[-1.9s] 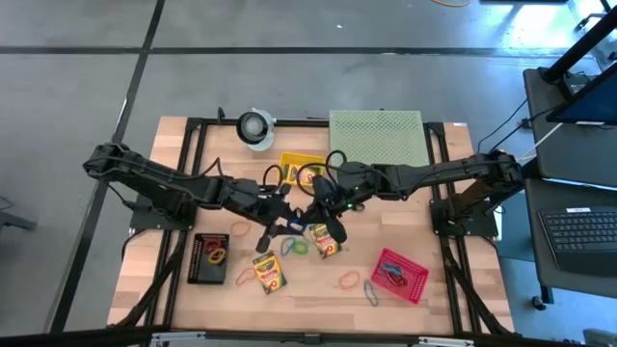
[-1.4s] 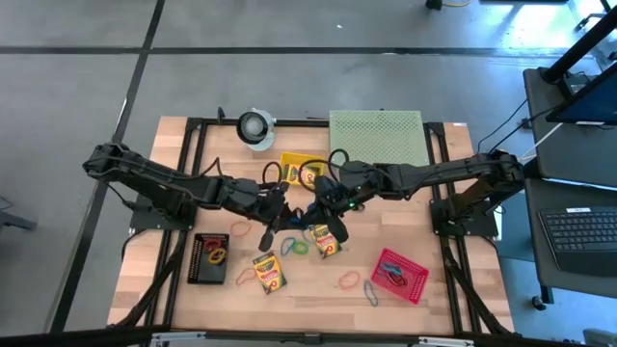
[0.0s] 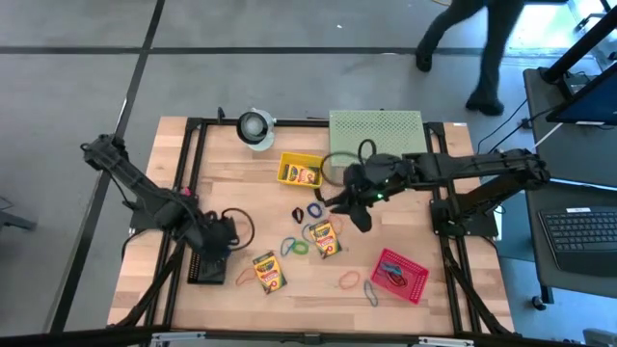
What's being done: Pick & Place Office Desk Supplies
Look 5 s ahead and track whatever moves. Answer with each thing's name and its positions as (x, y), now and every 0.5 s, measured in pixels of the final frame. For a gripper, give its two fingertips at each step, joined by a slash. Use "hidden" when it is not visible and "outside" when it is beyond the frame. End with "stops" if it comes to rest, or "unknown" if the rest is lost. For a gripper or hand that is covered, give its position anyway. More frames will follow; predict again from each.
yellow crayon box: (269, 273) (269, 273) (269, 273) (269, 273) (269, 273) (269, 273) (269, 273) (269, 273) (269, 273) (269, 274) (274, 260)
robot's left gripper: (226, 254)/(226, 254) (211, 265)/(211, 266) (212, 269)/(213, 270) (209, 263)/(212, 271) (243, 246)/(246, 254) (261, 240)/(263, 248) (263, 253)/(263, 261) (265, 254)/(265, 261) (263, 258)/(263, 264) (265, 259)/(265, 259) (266, 262)/(266, 262)
robot's right gripper: (331, 213)/(332, 206) (337, 220)/(338, 214) (338, 225)/(339, 218) (336, 223)/(337, 216) (336, 223)/(337, 216) (332, 222)/(333, 215) (333, 224)/(334, 217) (335, 231)/(335, 224) (334, 243)/(335, 236) (325, 252)/(325, 245) (325, 252)/(325, 245)

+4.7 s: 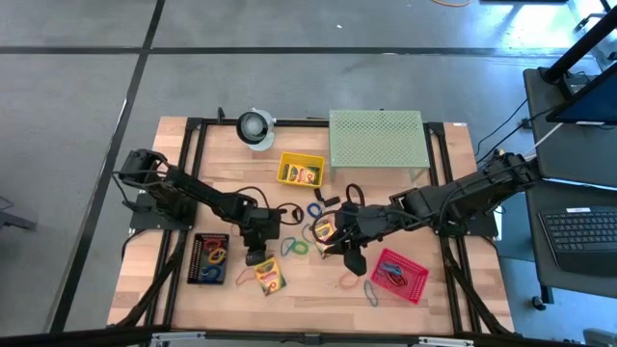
yellow crayon box: (269, 275) (277, 250) (285, 225) (296, 194) (309, 170) (316, 162) (314, 171) (311, 171) (307, 171) stops
robot's left gripper: (264, 261)/(264, 261) (271, 258)/(271, 258) (279, 240)/(279, 240) (292, 184)/(292, 184) (310, 160)/(310, 160) (315, 162)/(315, 162) (312, 170)/(312, 170) (308, 168)/(308, 168) (291, 169)/(291, 169) (287, 166)/(291, 169) (299, 193)/(301, 196)
robot's right gripper: (325, 252)/(325, 245) (326, 252)/(326, 245) (330, 234)/(331, 227) (329, 231)/(330, 224) (329, 225)/(330, 218) (333, 222)/(334, 215) (333, 223)/(334, 216) (334, 227)/(335, 220) (338, 226)/(339, 218) stops

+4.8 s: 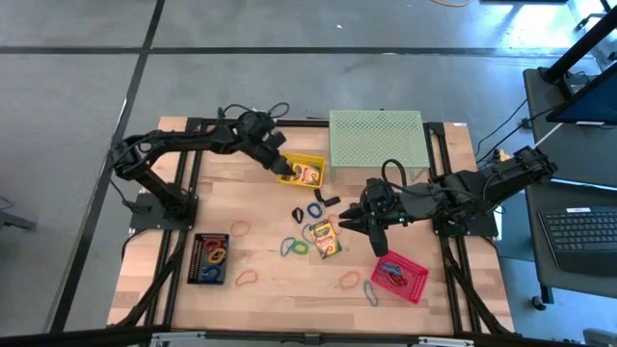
yellow crayon box: (325, 239) (325, 239) (325, 239) (325, 239) (325, 239) (325, 240) (326, 242) (326, 245) (338, 247) hidden hidden
gray-blue rubber band: (308, 233) (308, 233) (308, 233) (308, 233) hidden hidden hidden hidden (325, 241) hidden hidden
robot's left gripper: (292, 175)/(295, 177) (306, 198)/(308, 203) (317, 214)/(319, 220) (313, 222)/(314, 228) (317, 223)/(318, 230) (314, 224)/(315, 231) (314, 236)/(314, 237) (314, 239)/(314, 239) (332, 237)/(332, 237) (338, 237)/(338, 237) (352, 228)/(352, 228)
robot's right gripper: (339, 225)/(340, 218) (339, 225)/(340, 217) (339, 225)/(340, 217) (339, 224)/(340, 217) (339, 224)/(340, 217) (338, 223)/(338, 216) (339, 228)/(339, 221) (340, 229)/(340, 222) (340, 229)/(340, 222) (343, 230)/(344, 223) (351, 237)/(353, 230)

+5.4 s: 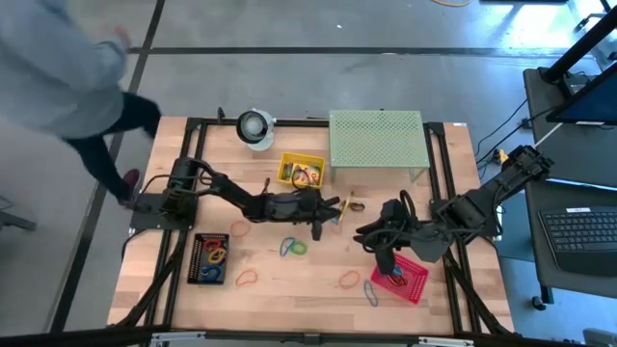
yellow crayon box: (345, 207) (344, 212) (342, 216) (348, 213) hidden hidden hidden hidden hidden hidden (341, 224)
robot's left gripper: (339, 217)/(340, 217) (337, 220)/(337, 220) (338, 222)/(338, 222) (340, 222)/(340, 222) (340, 222)/(340, 223) (340, 222)/(340, 222) (340, 221)/(340, 221) (340, 223)/(340, 223) (340, 223)/(340, 223) (339, 225)/(339, 225) (331, 226)/(331, 226)
robot's right gripper: (354, 238)/(357, 232) (354, 233)/(357, 228) (348, 233)/(349, 233) (345, 229)/(345, 229) (343, 227)/(343, 227) (334, 229)/(334, 229) (331, 233)/(332, 232) (333, 235)/(338, 230) (335, 231)/(336, 231) (326, 244)/(326, 244) (326, 244)/(326, 244)

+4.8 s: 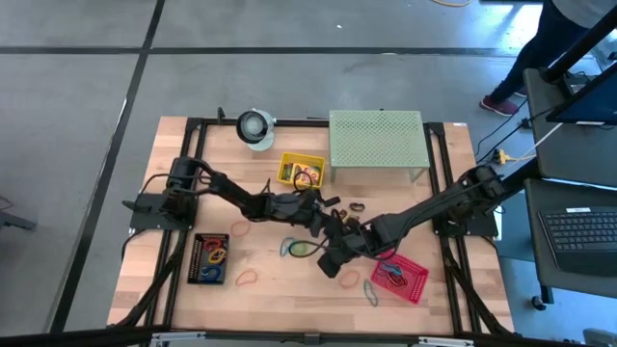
yellow crayon box: (343, 222) (337, 227) (337, 227) (337, 228) (336, 228) (342, 231) (346, 233) hidden (349, 242) stops
robot's left gripper: (336, 225)/(336, 225) (330, 228)/(330, 228) (328, 222)/(330, 224) (326, 216)/(329, 218) (328, 215)/(328, 215) (337, 215)/(337, 215) (340, 217)/(340, 217) (340, 216)/(340, 216) (342, 215)/(342, 215) (342, 218)/(342, 218) (328, 224)/(328, 224)
robot's right gripper: (325, 249)/(325, 249) (330, 236)/(330, 236) (331, 236)/(331, 236) (335, 228)/(335, 227) (335, 228)/(335, 228) (335, 231)/(335, 230) (346, 234)/(346, 233) (342, 237)/(342, 236) (339, 232)/(339, 232) (334, 235)/(334, 235) (344, 226)/(344, 226)

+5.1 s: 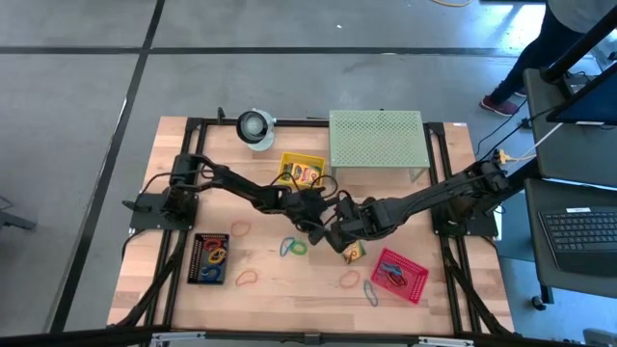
black hair tie: hidden hidden hidden hidden hidden hidden hidden hidden (320, 220) (327, 228) (328, 229)
robot's left gripper: (329, 224)/(329, 224) (336, 232)/(337, 235) (321, 208)/(322, 213) (304, 209)/(305, 215) (313, 212)/(316, 220) (312, 209)/(316, 218) (312, 214)/(314, 217) (318, 220)/(318, 221) (319, 212)/(319, 212) (326, 220)/(326, 220) (327, 220)/(327, 220)
robot's right gripper: (344, 225)/(344, 225) (345, 219)/(346, 219) (359, 203)/(359, 202) (362, 202)/(362, 202) (362, 202)/(363, 202) (363, 201)/(363, 201) (363, 203)/(363, 202) (363, 209)/(363, 209) (334, 227)/(338, 219) (325, 225)/(329, 215) (325, 224)/(326, 220)

